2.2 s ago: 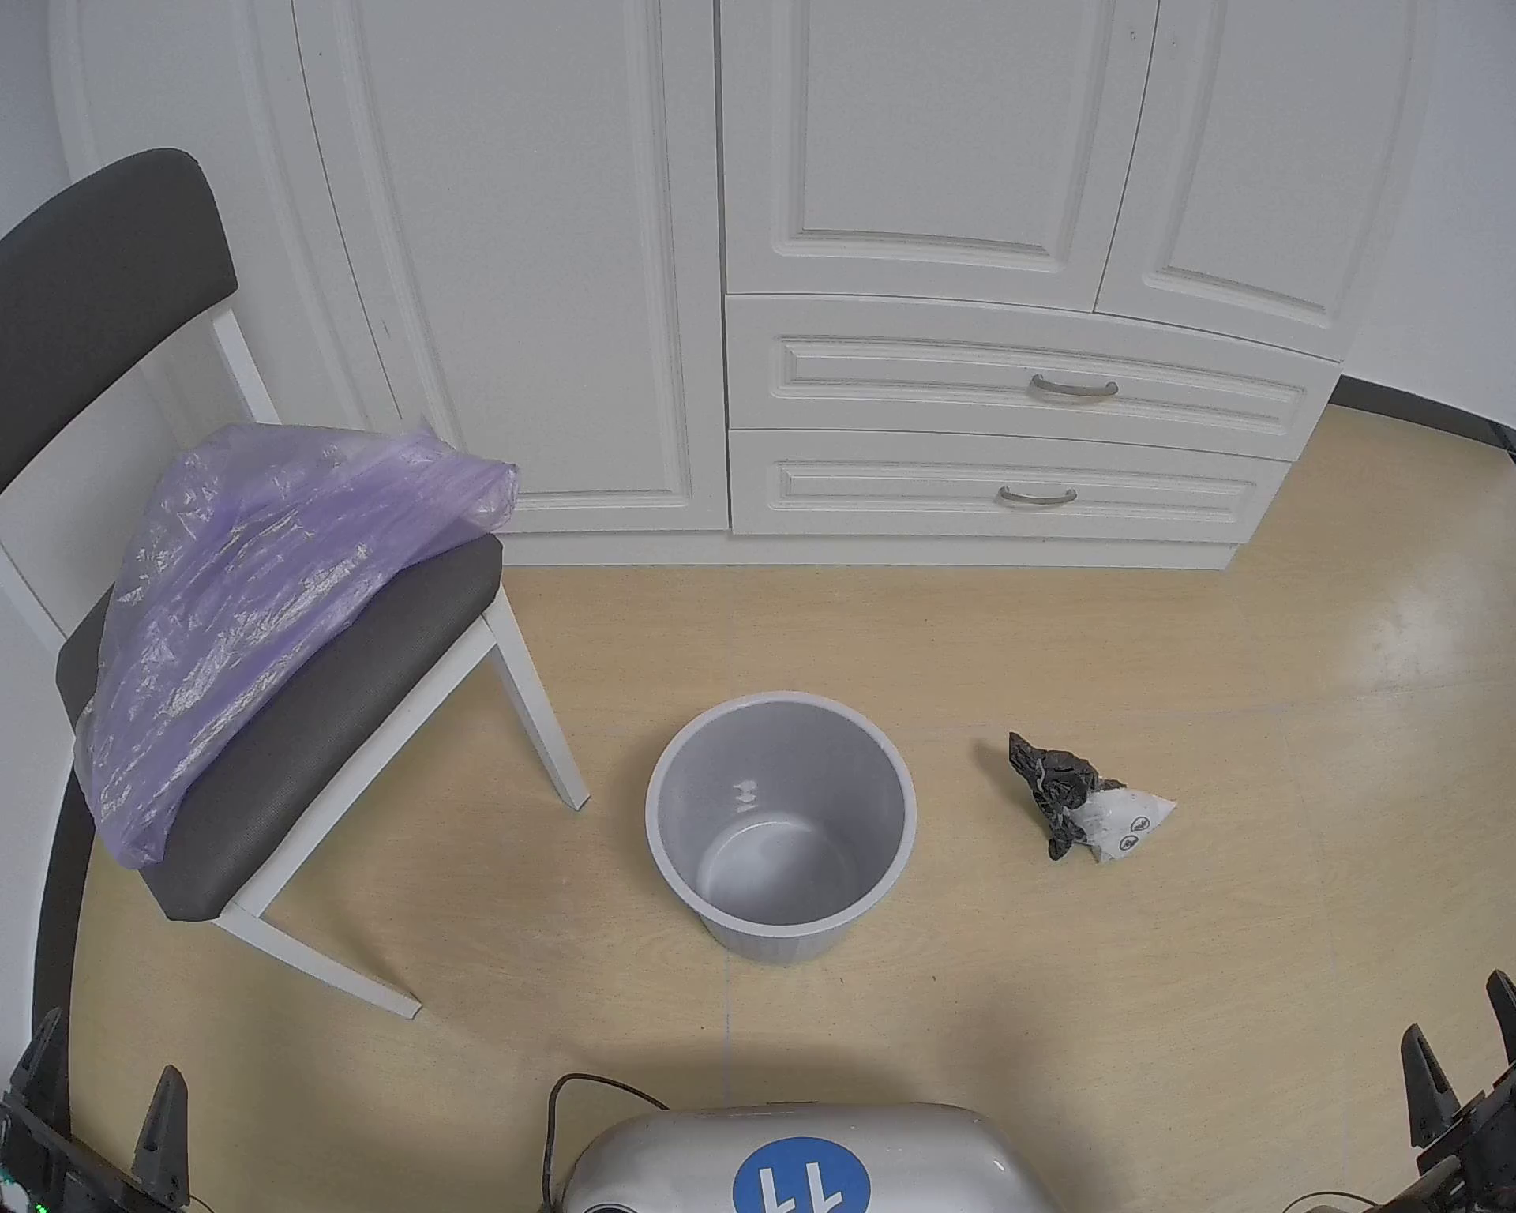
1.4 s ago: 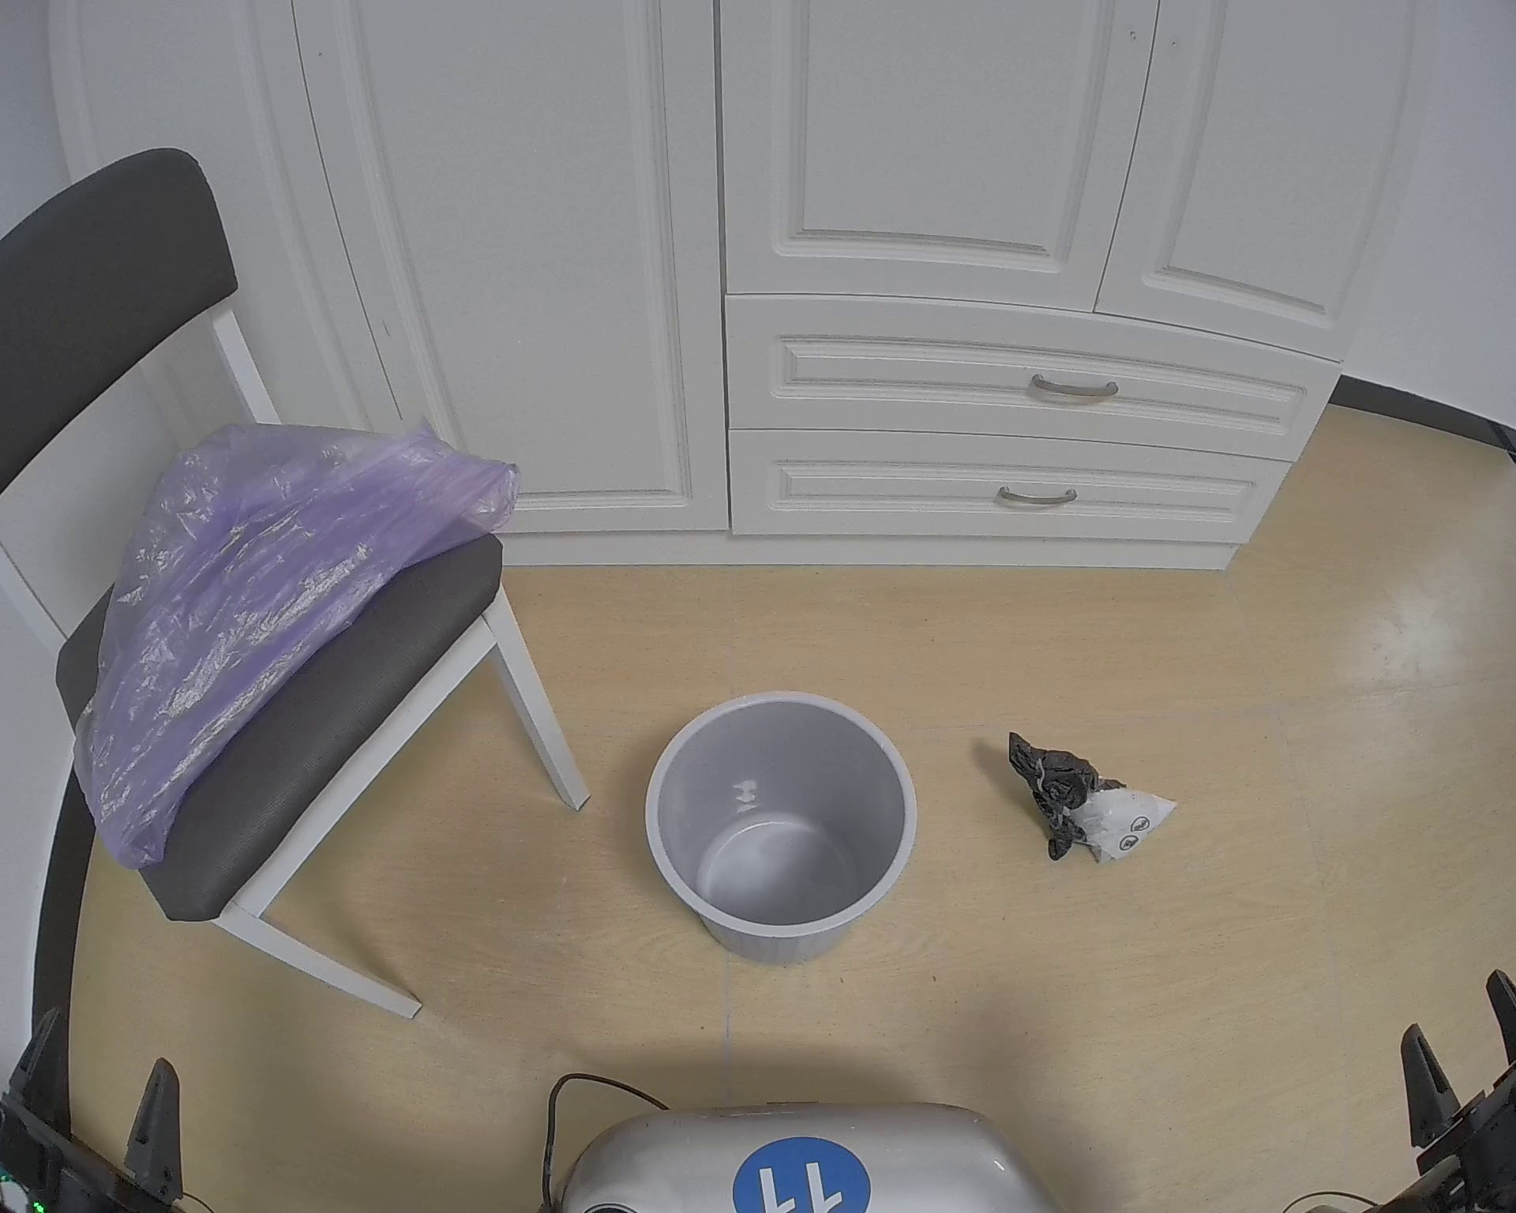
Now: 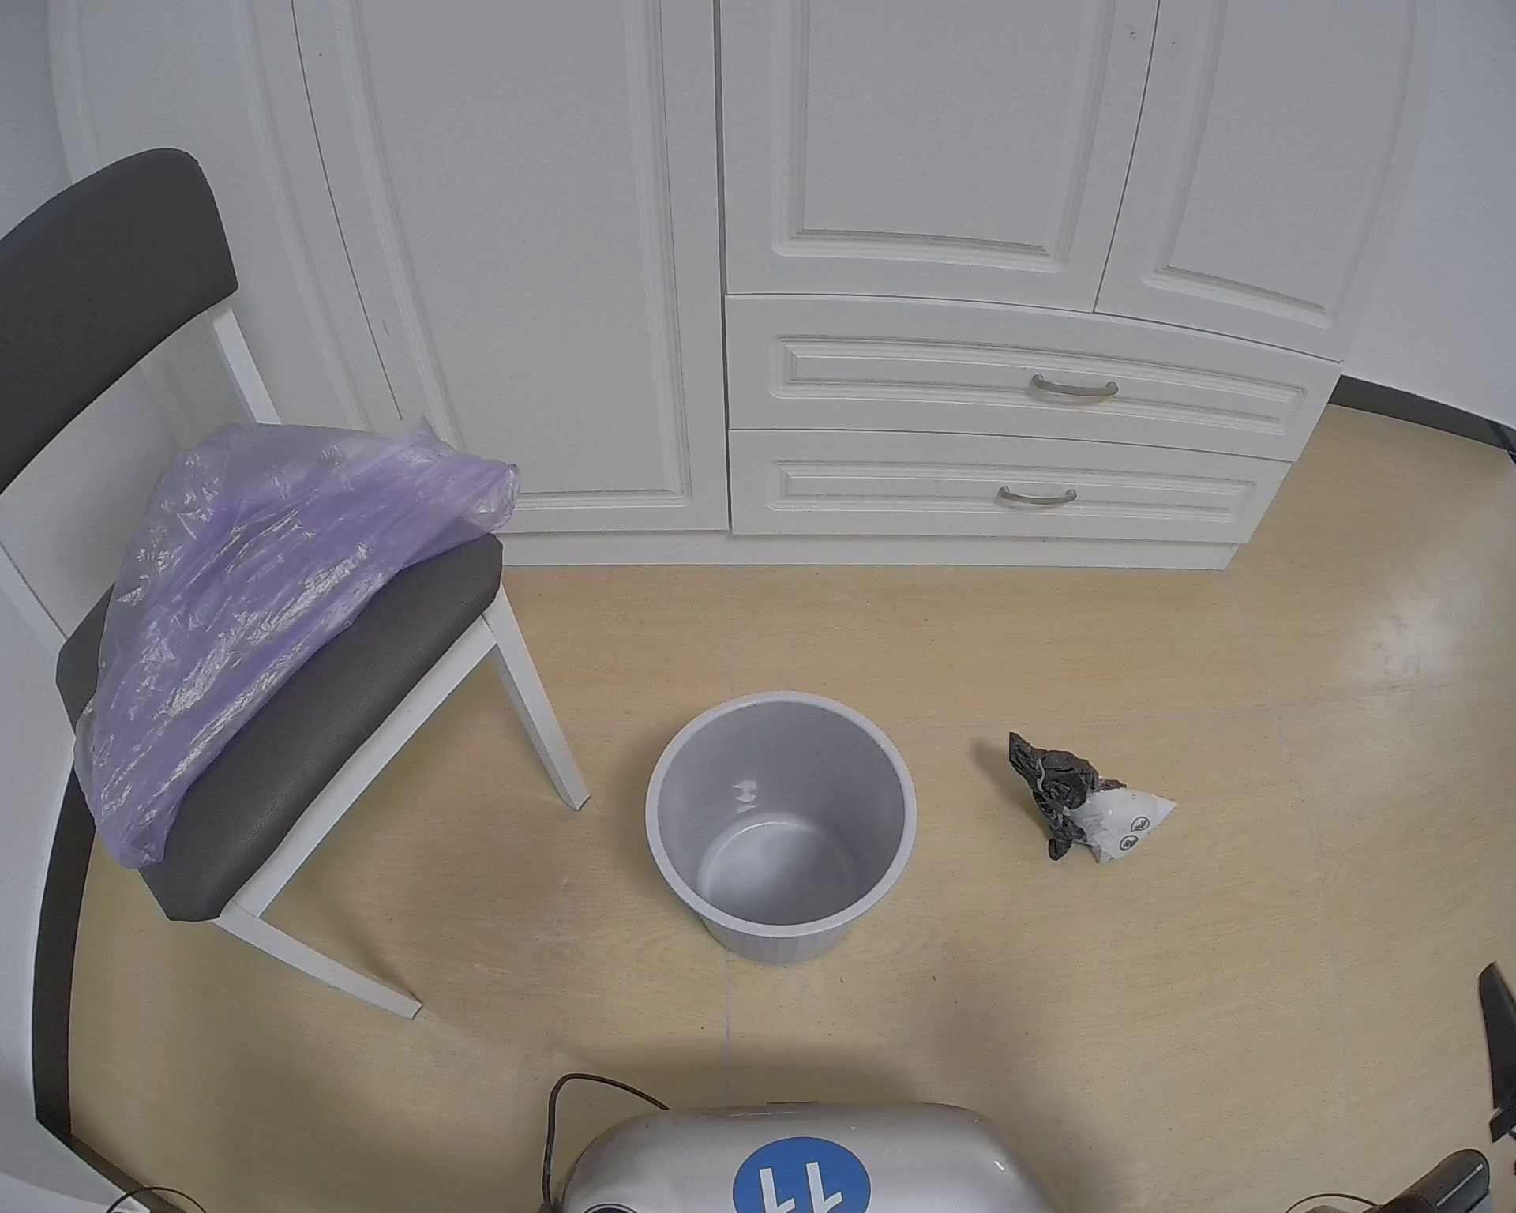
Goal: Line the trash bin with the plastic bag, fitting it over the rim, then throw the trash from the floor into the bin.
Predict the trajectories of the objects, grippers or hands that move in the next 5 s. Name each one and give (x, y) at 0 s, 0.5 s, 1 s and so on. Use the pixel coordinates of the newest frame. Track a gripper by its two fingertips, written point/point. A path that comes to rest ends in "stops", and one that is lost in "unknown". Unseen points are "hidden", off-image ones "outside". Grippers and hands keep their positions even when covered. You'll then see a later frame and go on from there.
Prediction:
purple plastic bag: (256, 592) (256, 592) (256, 592) (256, 592) (255, 591) (252, 587) (242, 571) (246, 571) (246, 569) (241, 573) (265, 559)
robot's left gripper: outside outside/(35, 654) (3, 816)/(98, 858) (18, 879)/(113, 897) (42, 850)/(131, 864) (35, 796)/(121, 803) outside/(59, 755) (11, 765)/(81, 759) (16, 742)/(83, 730) (30, 719)/(55, 713) (86, 709)/(90, 708)
robot's right gripper: (1487, 971)/outside outside (1435, 643)/(1495, 663) (1426, 656)/(1485, 672) (1432, 649)/(1490, 665) (1438, 642)/(1495, 660) (1440, 630)/(1496, 649) (1449, 620)/(1503, 640) (1455, 617)/(1508, 636) stops

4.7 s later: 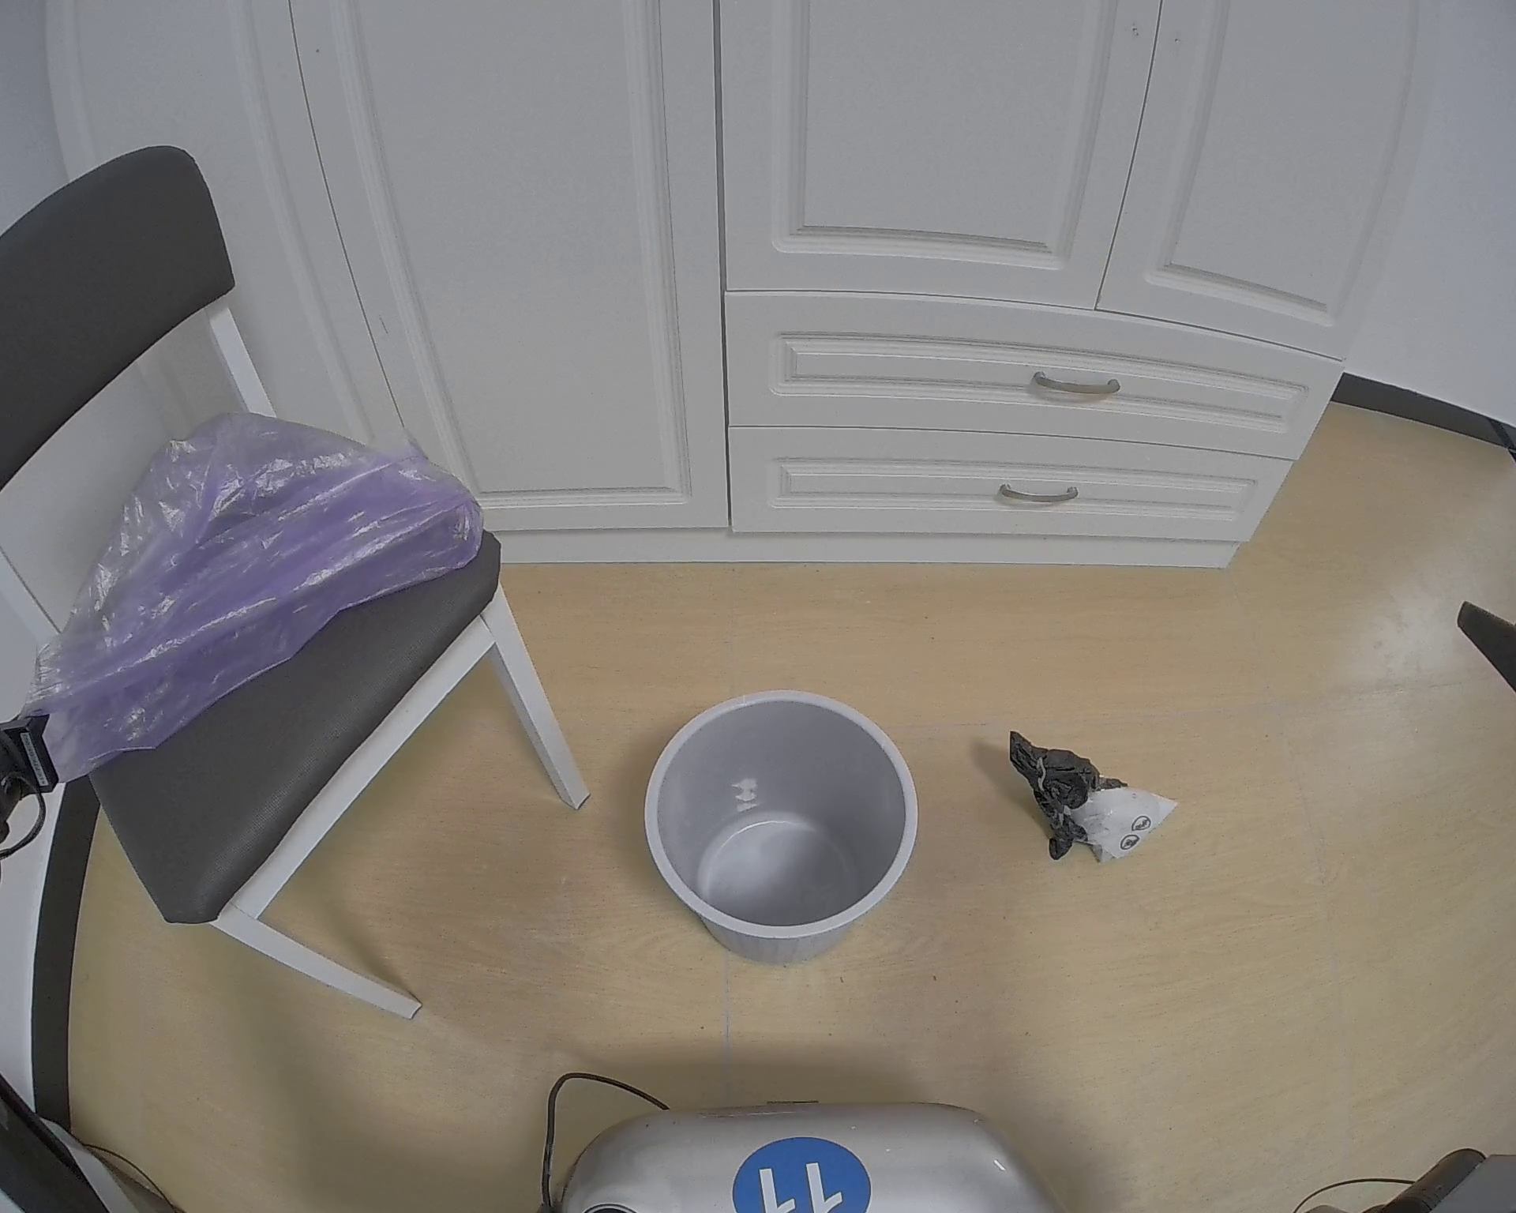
purple plastic bag: (237, 576) (284, 547) (332, 540) (436, 522) (552, 553) (589, 632) (551, 630) (513, 569) (478, 496) stops
robot's left gripper: (40, 713)/(43, 712) (122, 683)/(126, 683) (231, 563)/(237, 563) (340, 427)/(347, 426) (435, 308)/(443, 304) (415, 252)/(423, 246) (392, 221)/(400, 214) (352, 171)/(359, 164) (289, 104)/(296, 96) (284, 97)/(290, 88) (270, 69)/(276, 59)
robot's right gripper: (1466, 613)/outside (1463, 627)/(1511, 639) (1456, 647)/(1500, 645) (1383, 673)/(1436, 645) (1245, 681)/(1326, 639) (1087, 816)/(1196, 744) (965, 999)/(1092, 887) (799, 931)/(948, 865) (719, 845)/(859, 828) (769, 761)/(886, 783) (784, 767)/(863, 816)

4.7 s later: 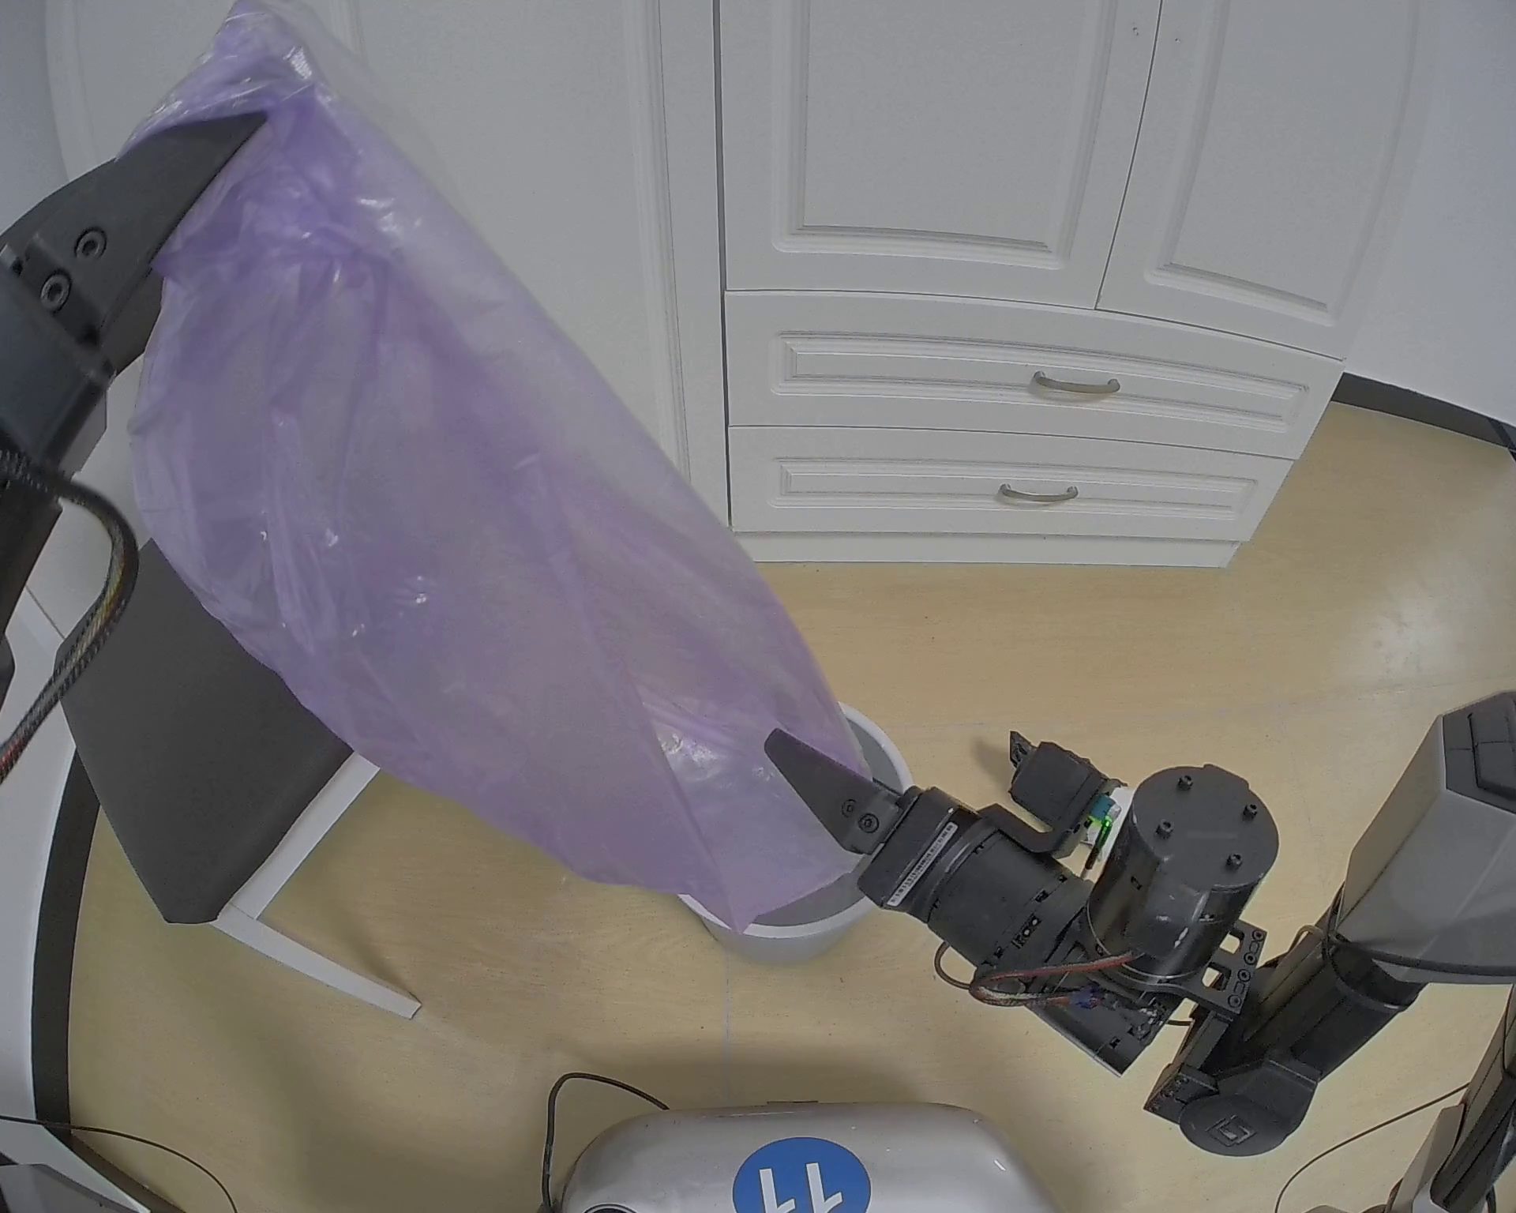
purple plastic bag: (464, 490) (475, 498) (483, 505) (490, 513) (493, 518) (481, 514) (512, 526) (595, 526) (789, 687) (874, 749) (836, 770)
robot's left gripper: (277, 84)/(284, 74) (275, 67)/(281, 57) (277, 70)/(283, 60) (285, 82)/(292, 72) (286, 82)/(292, 72) (279, 79)/(285, 70) (293, 98)/(299, 89) (348, 164)/(356, 157) (509, 424)/(520, 426) (547, 619)/(556, 623) (527, 641)/(535, 644)
robot's right gripper: (777, 742)/(867, 786) (780, 786)/(861, 831) (774, 819)/(859, 858) (786, 803)/(879, 833) (772, 813)/(871, 838) (782, 831)/(852, 843) (860, 789)/(865, 790) (965, 693)/(970, 693) (1099, 685)/(1105, 685) (1138, 659)/(1143, 659) (1110, 697)/(1116, 696)

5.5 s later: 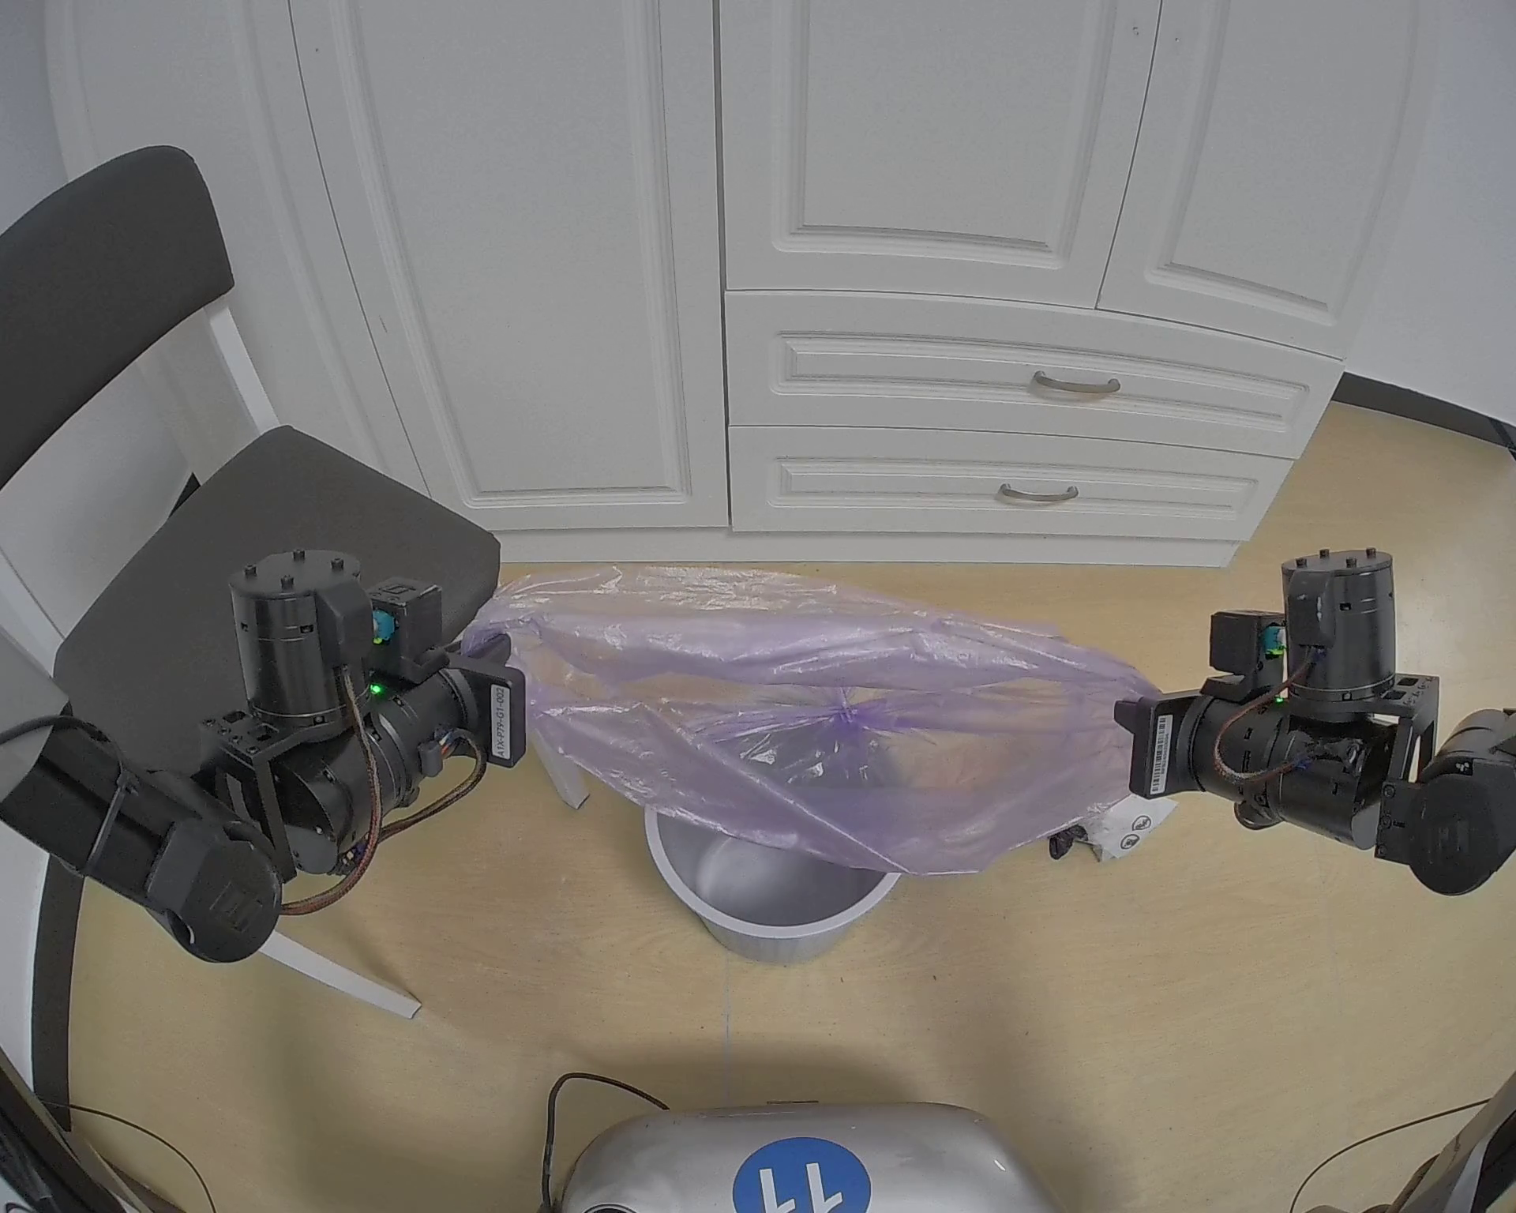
purple plastic bag: (810, 715) (803, 731) (811, 724) (829, 704) (817, 777) (788, 816) (792, 834) (821, 843) (830, 847) (815, 851) (787, 824)
robot's left gripper: (496, 644)/(503, 646) (476, 659)/(483, 660) (482, 661)/(489, 663) (560, 600)/(568, 603) (654, 679)/(662, 683) (666, 710)/(674, 714) (690, 732)/(698, 735) (710, 718)/(717, 721) (715, 738)/(722, 739) (689, 747)/(696, 748) (631, 714)/(637, 714)
robot's right gripper: (1119, 711)/(1125, 710) (1143, 733)/(1148, 732) (1142, 696)/(1148, 695) (1084, 654)/(1090, 653) (957, 722)/(964, 720) (862, 766)/(868, 765) (904, 814)/(910, 813) (973, 804)/(978, 804) (970, 789)/(976, 789) (927, 791)/(932, 791) (898, 715)/(903, 718)

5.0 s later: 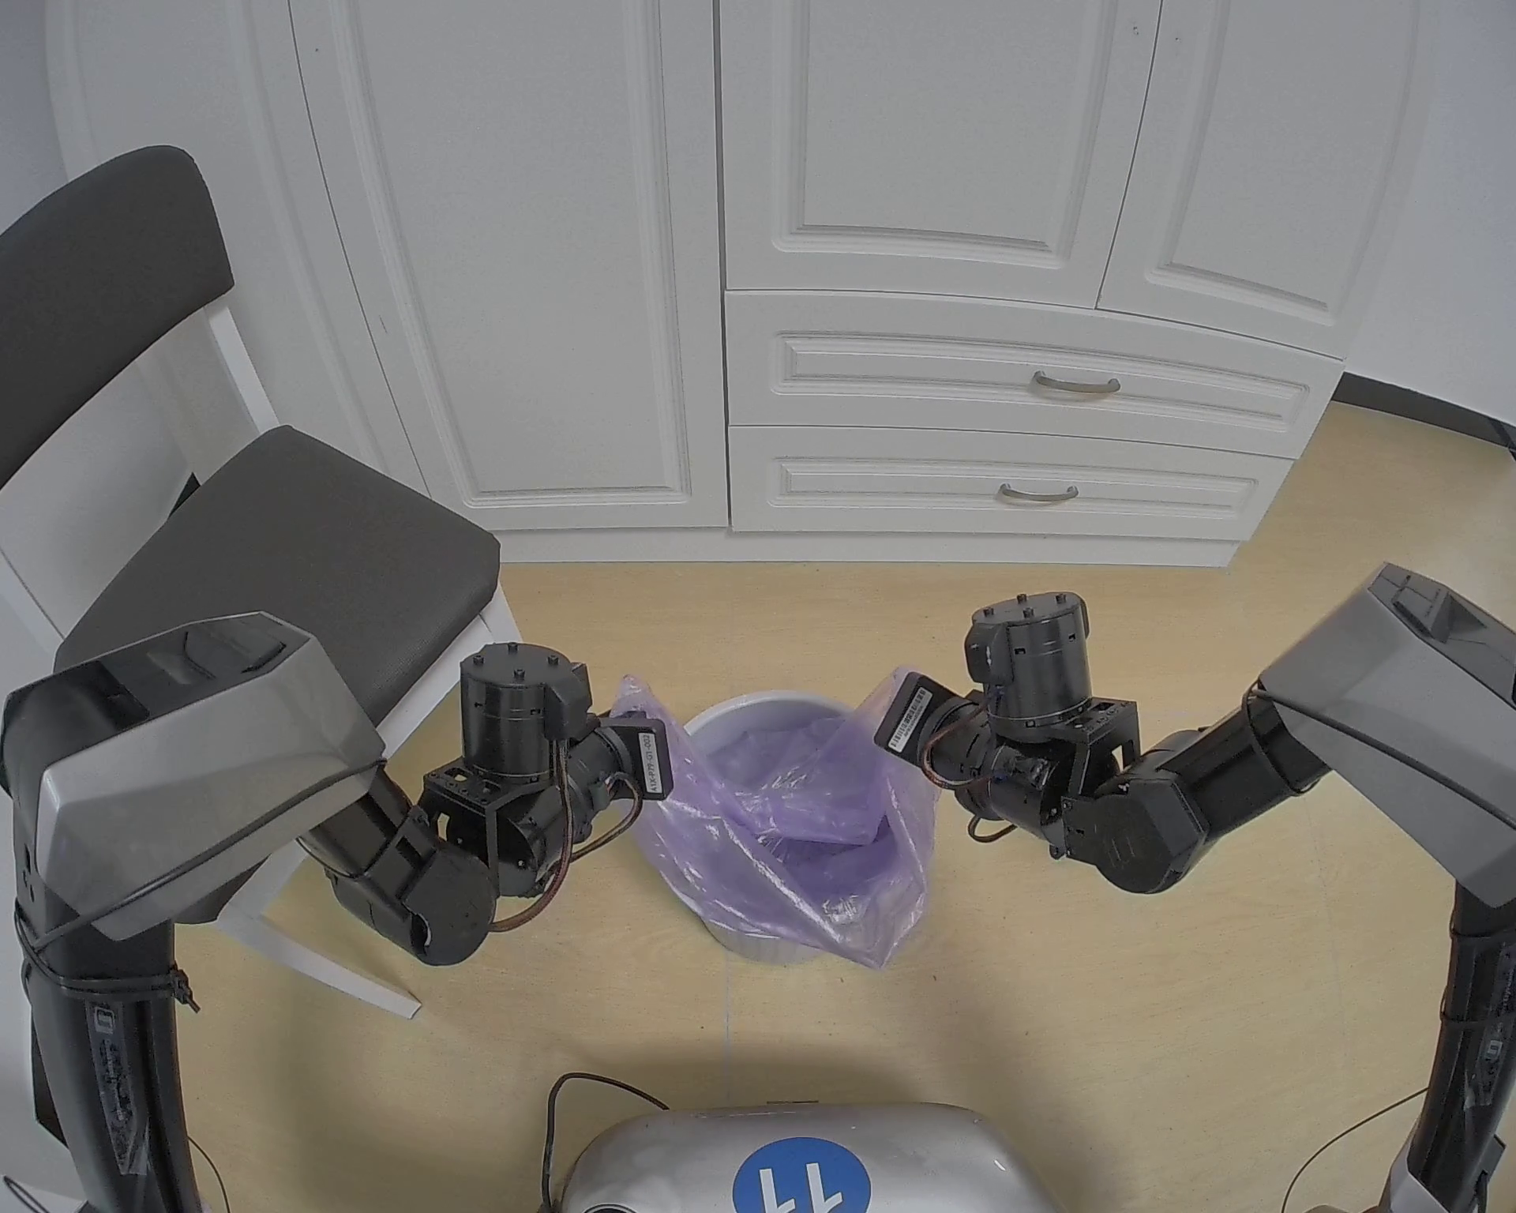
purple plastic bag: (787, 824) (785, 819) (780, 840) (766, 843) (776, 834) (789, 824) (801, 819) (793, 851) (793, 849) (798, 867) (795, 867)
robot's left gripper: (631, 714)/(637, 714) (602, 709)/(608, 708) (724, 760)/(730, 759) (760, 738)/(765, 736) (753, 728)/(758, 725) (711, 697)/(716, 694) (647, 737)/(652, 736) (570, 770)/(576, 771) (522, 806)/(528, 808) (511, 828)/(517, 831) (519, 851)/(525, 854)
robot's right gripper: (898, 715)/(903, 718) (923, 701)/(927, 704) (797, 793)/(803, 795) (786, 783)/(790, 785) (860, 753)/(864, 756) (882, 730)/(886, 732) (960, 725)/(965, 726) (1028, 818)/(1033, 816) (1071, 855)/(1076, 852) (1088, 899)/(1092, 896) (1081, 916)/(1085, 912)

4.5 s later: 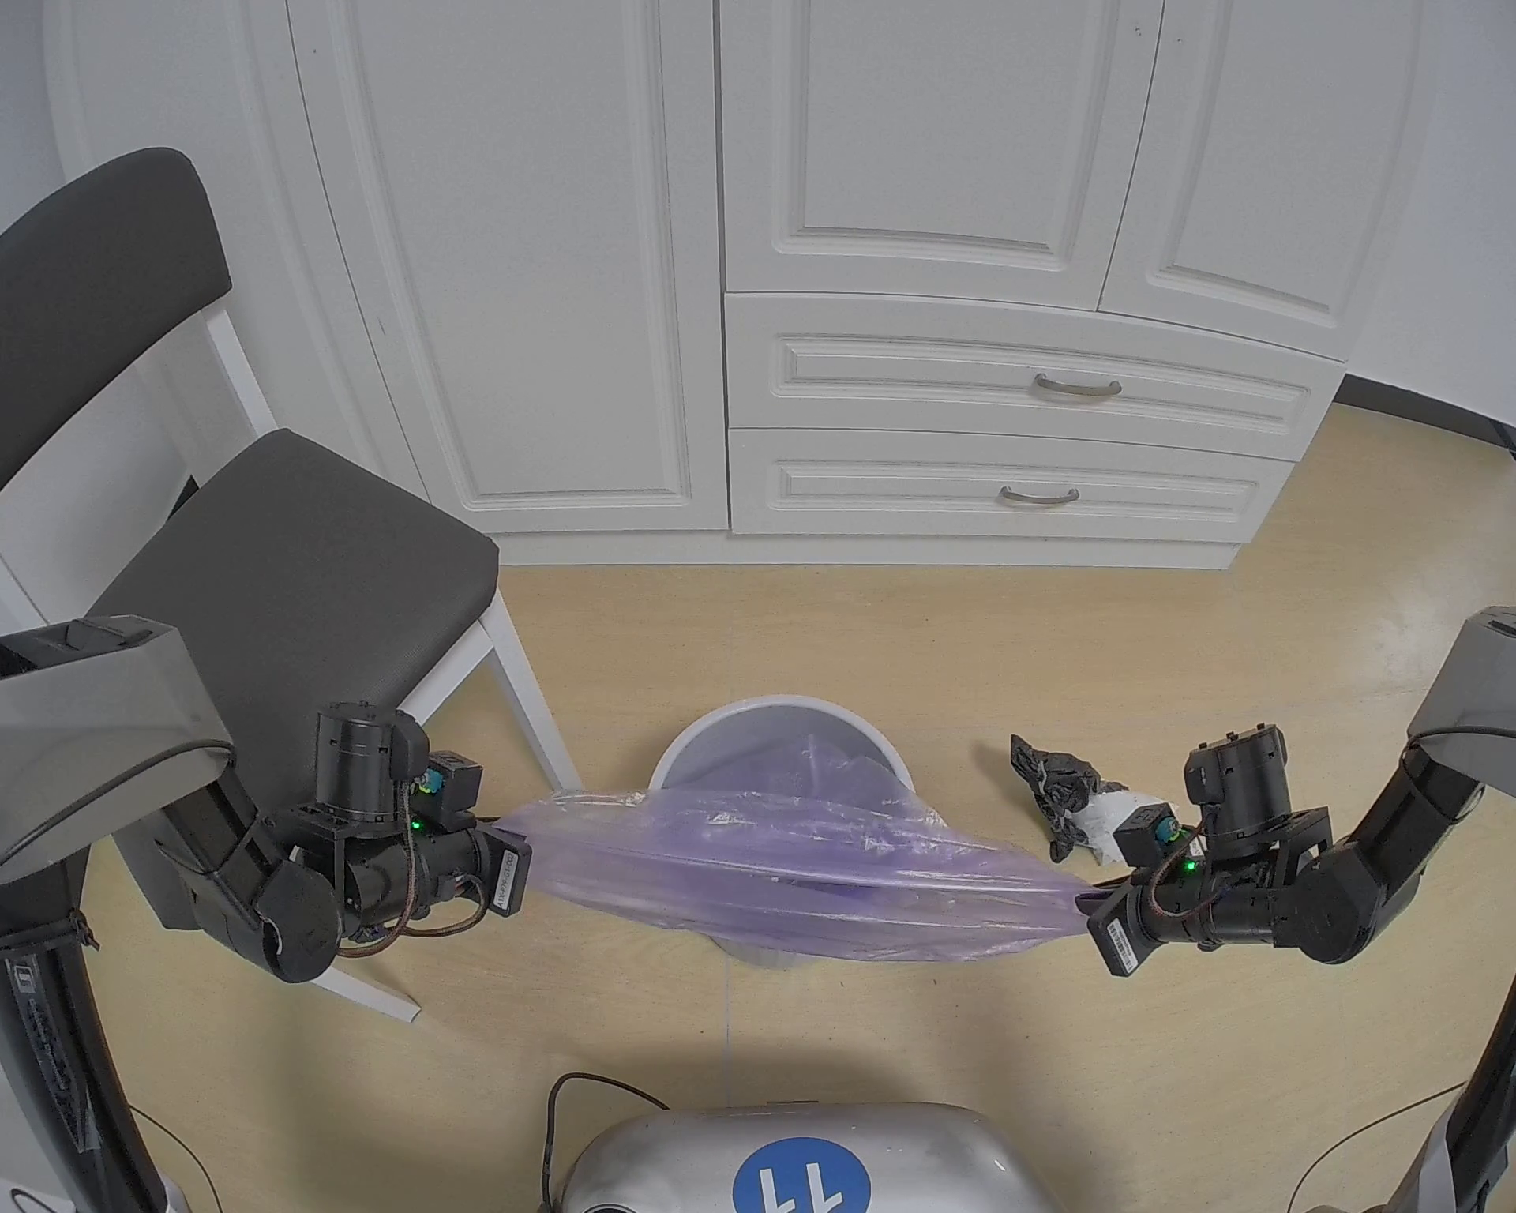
purple plastic bag: (798, 867) (795, 867) (791, 867) (785, 875) (777, 886) (773, 888) (770, 894) stops
robot's left gripper: (511, 828)/(517, 831) (519, 851)/(525, 854) (535, 824)/(541, 825) (581, 799)/(587, 800) (565, 791)/(570, 792) (565, 782)/(571, 784) (568, 803)/(574, 804) (564, 808)/(569, 809) (535, 805)/(540, 806) (541, 804)/(547, 804) (576, 780)/(581, 781)
robot's right gripper: (1088, 899)/(1092, 896) (1081, 916)/(1085, 912) (1023, 898)/(1027, 894) (978, 933)/(983, 929) (957, 993)/(1014, 941) (965, 985)/(1044, 897) (880, 974)/(959, 898) (871, 1019)/(934, 953) (993, 987)/(1016, 932) (985, 941)/(1028, 892) (843, 912)/(943, 861)

